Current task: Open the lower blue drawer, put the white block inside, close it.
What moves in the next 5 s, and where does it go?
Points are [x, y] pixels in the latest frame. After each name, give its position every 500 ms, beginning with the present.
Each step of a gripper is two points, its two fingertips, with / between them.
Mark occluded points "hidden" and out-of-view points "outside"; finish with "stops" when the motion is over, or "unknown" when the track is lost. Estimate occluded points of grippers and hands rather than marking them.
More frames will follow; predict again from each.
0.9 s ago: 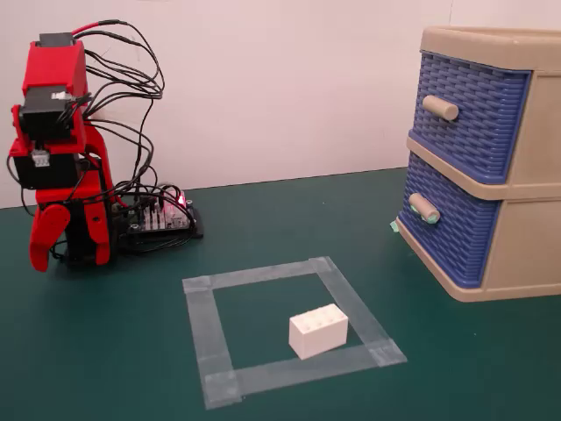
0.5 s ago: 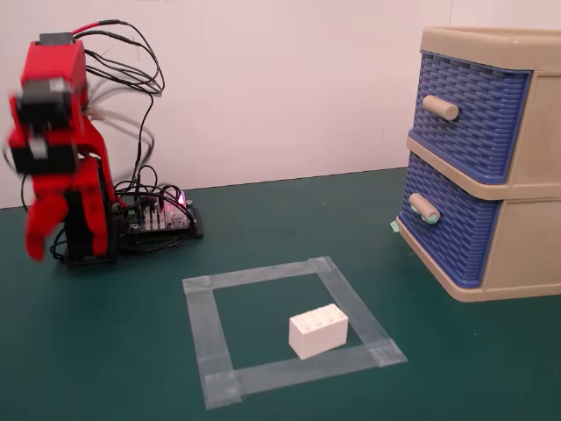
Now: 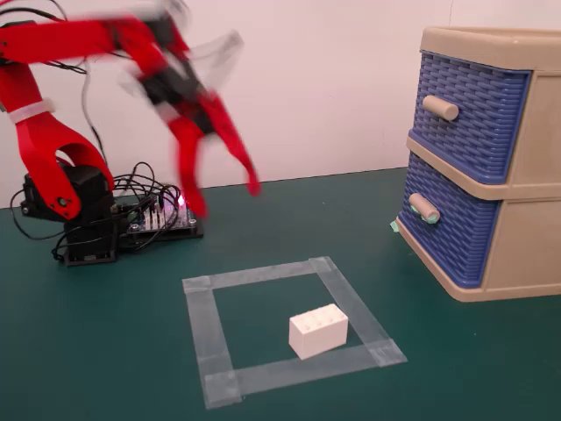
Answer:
white block: [318, 331] [318, 331] [318, 331] [318, 331] [318, 331] [318, 331] [318, 331] [318, 331] [316, 324] [301, 237] [386, 125]
blue drawer with green-marked handle: [489, 212] [489, 212] [489, 212] [481, 213] [441, 217] [420, 219] stops
red robot gripper: [201, 216]/[255, 193] [314, 242]/[331, 194] [385, 243]/[399, 199] [409, 229]/[423, 189] [362, 223]/[378, 199] [299, 201]/[327, 177] [286, 243]/[326, 246] [297, 306]/[334, 333] [293, 324]/[319, 350] [281, 232]/[304, 235] [365, 132]/[393, 117]

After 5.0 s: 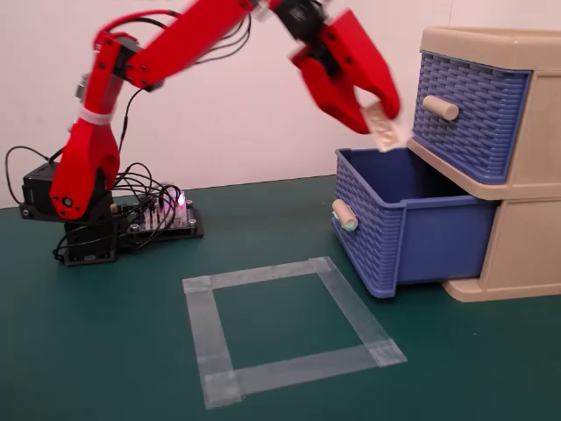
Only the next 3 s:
blue drawer with green-marked handle: [416, 219] [416, 219] [447, 216] [477, 213] [489, 212] stops
red robot gripper: [365, 132]/[393, 117] [355, 131]/[398, 111] [341, 146]/[388, 126] [328, 162]/[379, 141] [28, 246]/[96, 270] [34, 276]/[97, 268] [33, 275]/[96, 267]

